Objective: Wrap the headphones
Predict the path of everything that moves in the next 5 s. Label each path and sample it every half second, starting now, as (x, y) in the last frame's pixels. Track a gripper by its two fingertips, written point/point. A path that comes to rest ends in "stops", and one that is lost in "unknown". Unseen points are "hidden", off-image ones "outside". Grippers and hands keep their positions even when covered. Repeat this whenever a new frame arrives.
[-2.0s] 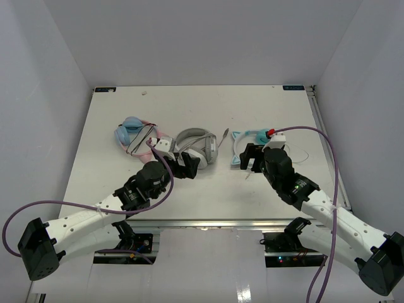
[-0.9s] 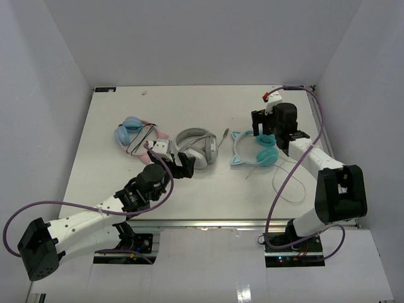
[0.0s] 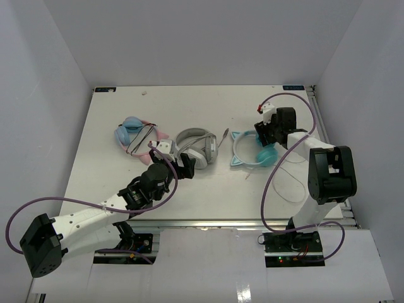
teal cat-ear headphones with white cable: (256, 149) (254, 138) (256, 114) (229, 137) (223, 154) (223, 153) (222, 156) (212, 154) (193, 150) (187, 153) (191, 153)
robot's left gripper: (173, 155)/(194, 158) (175, 156)/(195, 159) (181, 151)/(200, 154) (194, 119)/(217, 124) (193, 128)/(210, 134) (196, 135)/(210, 141) (200, 142)/(204, 144) (186, 145)/(190, 146) (162, 142)/(167, 142) (162, 144)/(166, 144) (168, 144)/(172, 145)
robot's right gripper: (260, 139)/(272, 133) (265, 133)/(278, 129) (272, 114)/(286, 112) (243, 136)/(256, 131) (239, 149)/(251, 144) (239, 149)/(250, 144) (237, 151)/(248, 146) (230, 148)/(245, 139) (227, 168)/(236, 151) (217, 186)/(220, 173) (214, 186)/(216, 176)

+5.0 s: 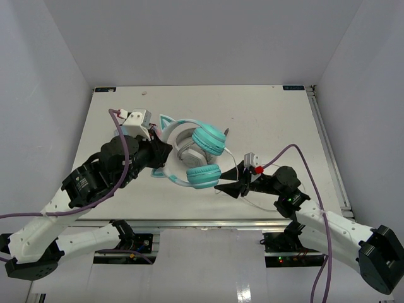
teal cat-ear headphones with white cable: (191, 153) (188, 153) (189, 154) (187, 151) (183, 147) (177, 150) (193, 174) (199, 208) (201, 191) (196, 172) (196, 167)
robot's left gripper: (168, 144)/(172, 145) (165, 143)/(169, 143) (168, 146)/(172, 146) (167, 145)/(171, 144) (162, 144)/(166, 143) (156, 144)/(159, 144) (181, 159)/(184, 161) (195, 185)/(197, 188) (183, 178)/(187, 179) (168, 165)/(172, 165) (170, 160)/(174, 161)
robot's right gripper: (214, 186)/(216, 176) (213, 188)/(214, 180) (210, 187)/(211, 179) (207, 194)/(207, 182) (206, 189)/(206, 189) (208, 188)/(208, 188) (210, 183)/(210, 183) (204, 160)/(204, 160) (213, 141)/(214, 140) (220, 161)/(220, 160) (206, 185)/(206, 184)

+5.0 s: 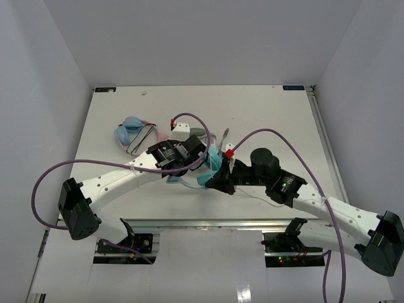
teal cat-ear headphones with white cable: (196, 167) (195, 164) (198, 163) (198, 154) (197, 154) (199, 152) (199, 153) (199, 150) (198, 150) (194, 150) (191, 153)
robot's right gripper: (205, 185)/(205, 185) (193, 182)/(193, 182) (189, 173)/(189, 173) (193, 182)/(193, 181) (197, 182)/(197, 182) (188, 181)/(189, 180) (186, 182)/(187, 182) (196, 186)/(196, 185) (199, 184)/(202, 181) (201, 183)/(204, 179) (213, 173)/(213, 173)

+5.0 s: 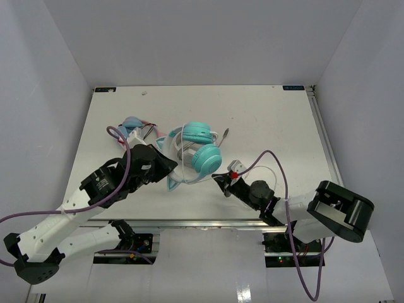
teal cat-ear headphones with white cable: (192, 153) (185, 148) (181, 131) (173, 126) (166, 124) (165, 126) (165, 133) (193, 168) (202, 188) (199, 183) (196, 173)
robot's left gripper: (174, 164)/(177, 162) (164, 156)/(167, 154) (162, 138)/(164, 136) (151, 134)/(154, 132) (144, 132)/(148, 130) (142, 134)/(146, 132) (142, 137)/(146, 135) (178, 157)/(181, 158) (186, 172)/(189, 174) (181, 168)/(184, 171) (173, 158)/(176, 159)
robot's right gripper: (212, 175)/(213, 175) (222, 170)/(222, 169) (221, 177)/(221, 176) (221, 176)/(221, 176) (222, 175)/(222, 174) (223, 172)/(224, 172) (226, 168)/(227, 168) (217, 169)/(218, 169) (217, 147)/(218, 147) (222, 151)/(222, 151) (212, 160)/(212, 160)

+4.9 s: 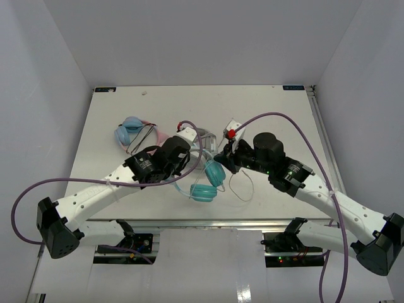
teal cat-ear headphones with white cable: (197, 175) (191, 163) (188, 152) (185, 147) (182, 145) (181, 145) (180, 145) (178, 147) (181, 154) (189, 181) (198, 182)
robot's left gripper: (174, 159)/(178, 161) (162, 153)/(166, 154) (157, 151)/(161, 150) (156, 152)/(160, 151) (155, 151)/(159, 149) (155, 152)/(159, 150) (158, 154)/(161, 151) (158, 155)/(161, 153) (158, 157)/(161, 155) (179, 171)/(182, 172) (180, 172)/(183, 174)
robot's right gripper: (214, 158)/(214, 158) (201, 166)/(201, 165) (193, 174)/(193, 172) (191, 178)/(191, 177) (190, 178)/(190, 177) (191, 181)/(192, 179) (189, 182)/(191, 179) (187, 188)/(189, 185) (189, 194)/(189, 193) (198, 165)/(199, 164) (219, 121)/(220, 120)

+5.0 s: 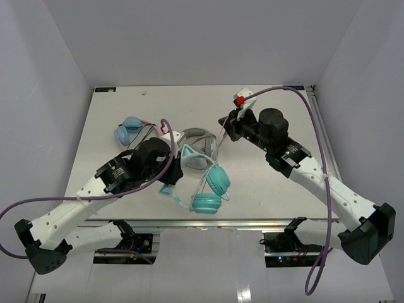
teal cat-ear headphones with white cable: (198, 182) (195, 173) (199, 163) (198, 158) (199, 157) (198, 157) (196, 157) (195, 153) (195, 151) stops
robot's left gripper: (180, 172)/(183, 174) (169, 165)/(173, 166) (173, 159)/(177, 159) (173, 159)/(177, 159) (173, 161)/(177, 160) (171, 161)/(175, 160) (170, 162)/(174, 161) (169, 159)/(173, 157) (169, 158)/(173, 157) stops
robot's right gripper: (219, 121)/(220, 120) (220, 139)/(221, 139) (213, 165)/(213, 165) (204, 175)/(204, 174) (203, 174)/(203, 174) (202, 176)/(202, 175) (200, 179)/(200, 178) (201, 173)/(203, 172) (203, 177)/(205, 175) (205, 180)/(209, 177) (216, 175)/(220, 172)

